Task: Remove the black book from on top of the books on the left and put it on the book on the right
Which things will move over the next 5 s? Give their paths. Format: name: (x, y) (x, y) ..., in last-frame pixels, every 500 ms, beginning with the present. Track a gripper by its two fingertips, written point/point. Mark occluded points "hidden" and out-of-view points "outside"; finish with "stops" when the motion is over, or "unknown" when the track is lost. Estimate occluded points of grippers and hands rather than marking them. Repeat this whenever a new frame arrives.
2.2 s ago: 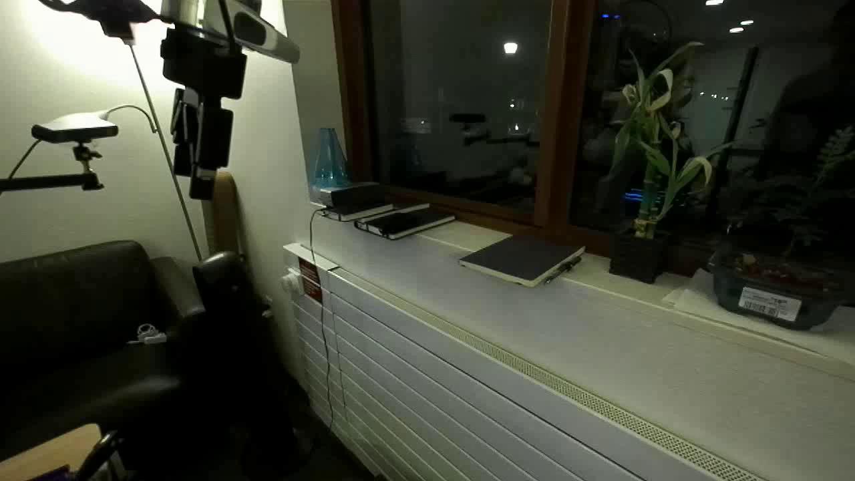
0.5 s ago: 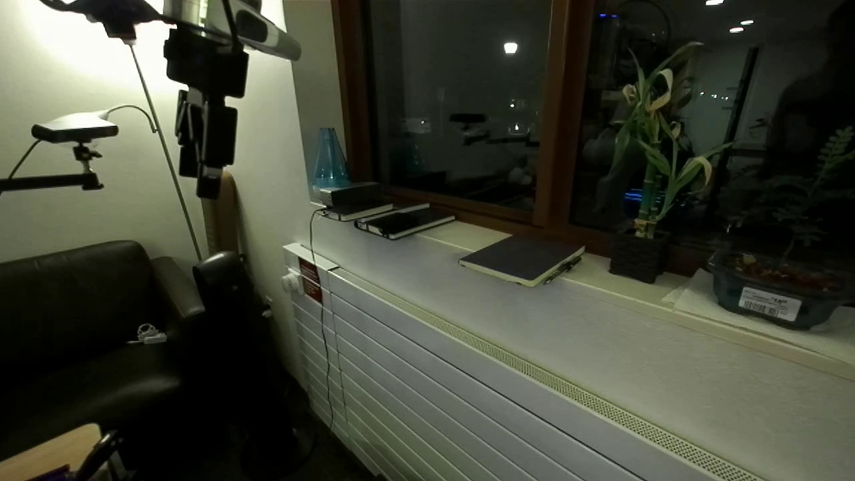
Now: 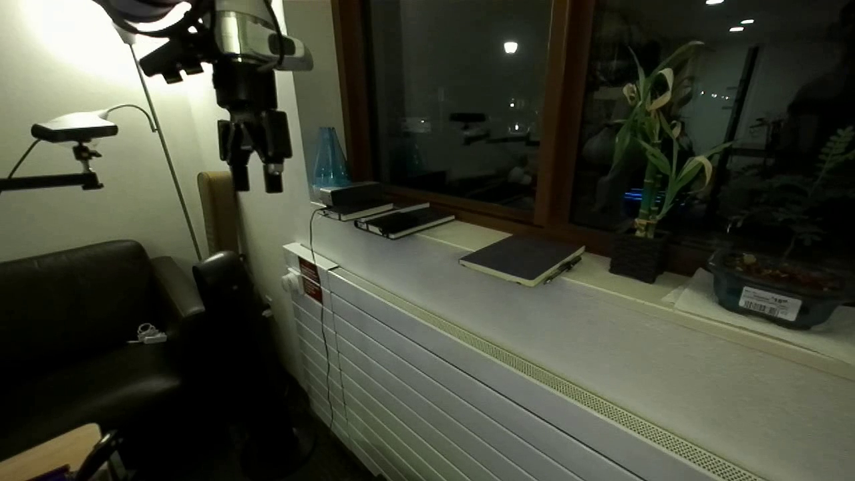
gripper: (272, 194)/(243, 193) (339, 181)/(304, 197) (361, 170)/(327, 196) (345, 187)/(312, 213) (357, 189)/(329, 223) (356, 188)/(336, 227) (335, 187)/(319, 227) (329, 181)/(317, 220) (331, 180)/(323, 219) (337, 188)/(331, 225) (341, 193)/(339, 229)

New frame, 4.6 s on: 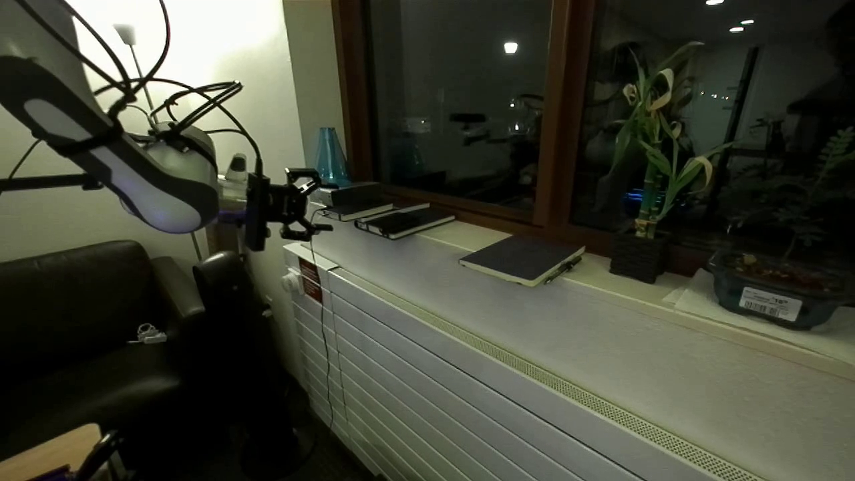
small black book: (358, 207) (358, 207) (358, 207) (358, 207) (358, 207) (358, 206) (360, 201) (366, 193) (378, 177) (390, 171) (404, 166)
gripper: (338, 188)/(332, 225) (342, 194)/(340, 230) (343, 197)/(343, 232) (340, 190)/(340, 225) (336, 189)/(336, 223) (339, 198)/(339, 216) (341, 204)/(341, 210) (348, 190)/(348, 197) (360, 171)/(358, 176) (372, 161)/(369, 164) (392, 147)/(388, 148)

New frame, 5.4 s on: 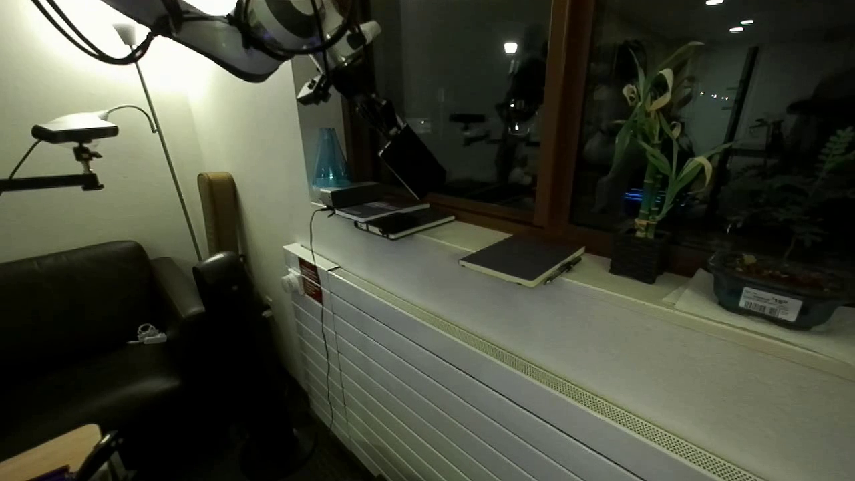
small black book: (412, 163) (422, 168) (445, 163) (455, 149) (464, 152) (475, 174) (473, 185) (468, 181) (474, 178) (488, 175) (511, 177)
gripper: (400, 145)/(397, 144) (414, 150)/(411, 148) (441, 144)/(439, 142) (444, 128)/(441, 126) (456, 133)/(454, 130) (471, 160)/(469, 155) (470, 177)/(470, 172) (461, 165)/(461, 160) (468, 166)/(468, 161) (480, 160)/(481, 154) (506, 161)/(508, 155)

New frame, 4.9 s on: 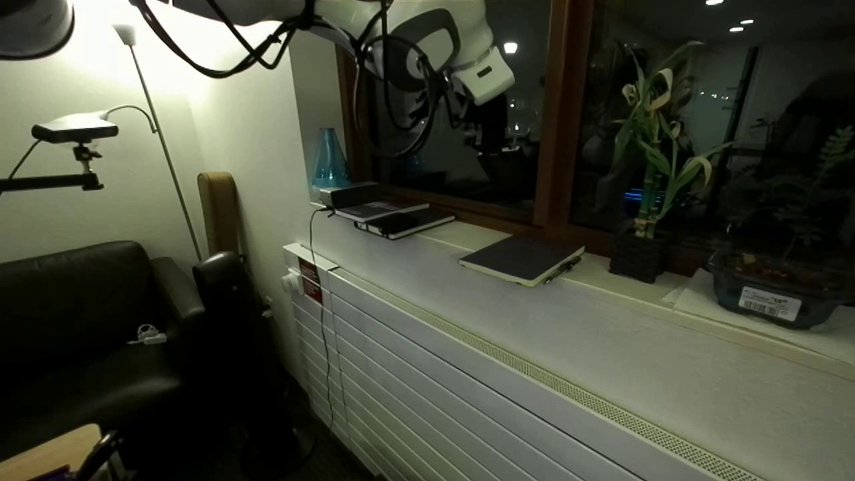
small black book: (506, 176) (504, 179) (489, 182) (487, 184) (498, 198) (498, 208) stops
gripper: (500, 160)/(503, 154) (507, 162)/(510, 156) (477, 171)/(478, 165) (478, 171)/(479, 165) (491, 178)/(495, 166) (481, 176)/(488, 149) (434, 185)/(438, 158) (436, 199)/(435, 182) (460, 167)/(450, 171) (461, 144)/(439, 163) (454, 140)/(428, 160)

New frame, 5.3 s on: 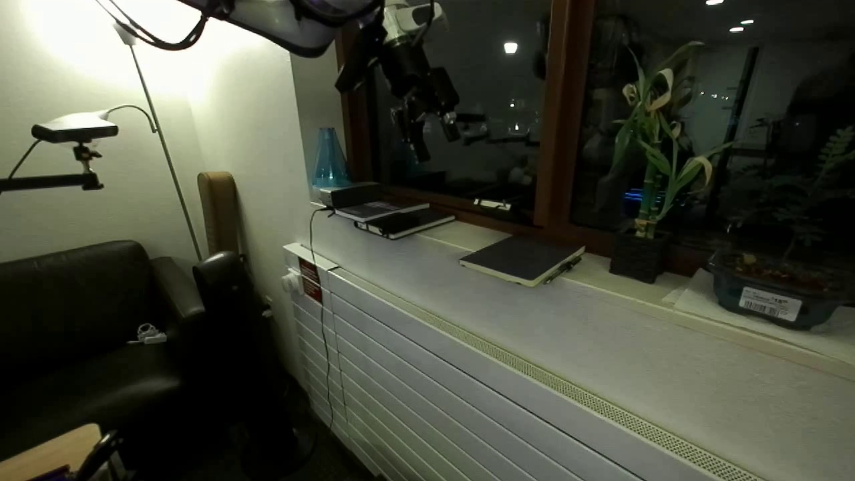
gripper: (455, 141)/(429, 161) (523, 130)/(488, 163) (567, 119)/(531, 162) (555, 126)/(523, 169) (535, 152)/(505, 191) (497, 147)/(471, 183) (495, 154)/(468, 187) (507, 175)/(478, 203) (509, 189)/(480, 213) (507, 202)/(489, 215) (508, 201)/(500, 206)

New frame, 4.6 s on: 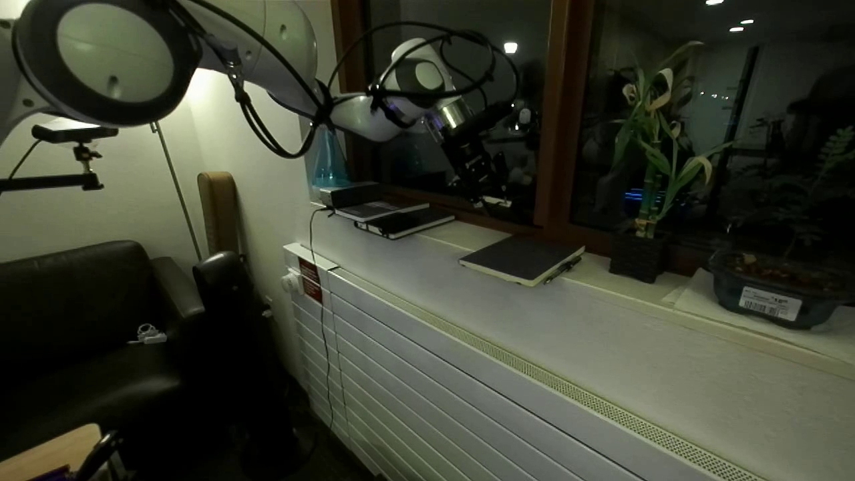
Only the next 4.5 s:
small black book: (500, 208) (504, 203) (508, 203) (512, 203) (505, 215) (509, 221) (511, 226) (514, 230) (538, 239) (551, 244)
gripper: (507, 204)/(491, 215) (509, 200)/(501, 206) (513, 199)/(505, 205) (515, 195)/(507, 201) (500, 201)/(491, 207) (502, 212)/(493, 220) (501, 222)/(492, 230) (502, 231)/(493, 238) (532, 240)/(521, 246) (559, 248)/(532, 262)

